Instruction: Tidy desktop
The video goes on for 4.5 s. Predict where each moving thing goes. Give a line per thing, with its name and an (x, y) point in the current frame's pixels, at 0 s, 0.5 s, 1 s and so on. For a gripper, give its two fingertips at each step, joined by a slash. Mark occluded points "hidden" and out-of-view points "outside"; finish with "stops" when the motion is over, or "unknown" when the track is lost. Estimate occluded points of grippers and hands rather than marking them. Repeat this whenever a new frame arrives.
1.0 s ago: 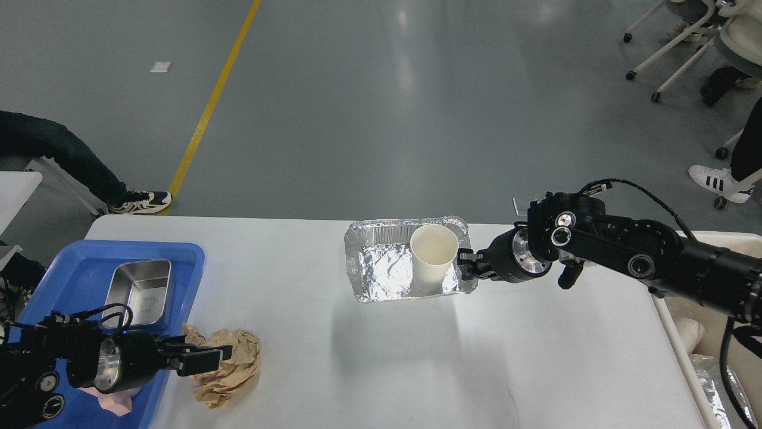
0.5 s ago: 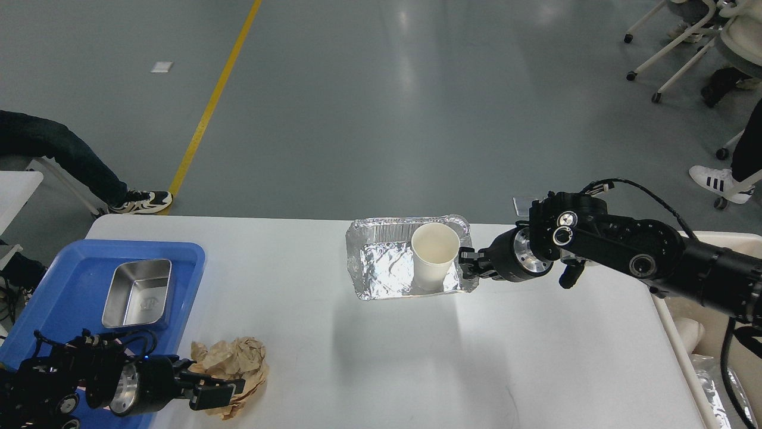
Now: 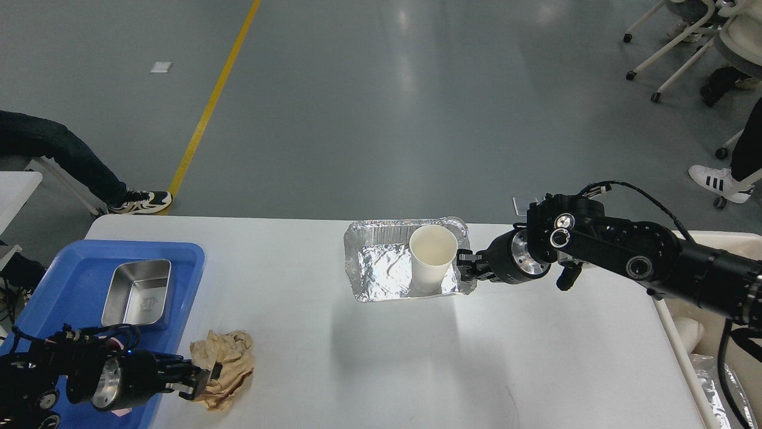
crumpled brown paper: (223, 369) (232, 225) (293, 197) (358, 227) (393, 242) (480, 210) (657, 205) (737, 288) (711, 369) (711, 369)
aluminum foil tray: (407, 259) (404, 262) (403, 255) (402, 253) (423, 248) (509, 229) (675, 232) (739, 297) (713, 368) (713, 368)
white paper cup: (432, 254) (427, 257) (426, 251) (426, 247) (448, 244) (533, 226) (680, 226) hidden hidden hidden
robot's left gripper: (218, 363)/(218, 363) (231, 214)/(231, 214) (297, 178)/(297, 178) (370, 237)/(344, 220) (380, 221)/(346, 207) (286, 92)/(280, 133) (185, 122)/(225, 158) (208, 140)/(254, 167) (190, 175)/(234, 201) (170, 177)/(219, 202)
robot's right gripper: (460, 275)/(460, 275) (456, 276)/(456, 276) (454, 272)/(454, 272) (453, 269)/(453, 269) (458, 270)/(458, 270) (530, 254)/(530, 254) (725, 279)/(725, 279) outside (695, 236)/(706, 281) (609, 145)/(564, 178)

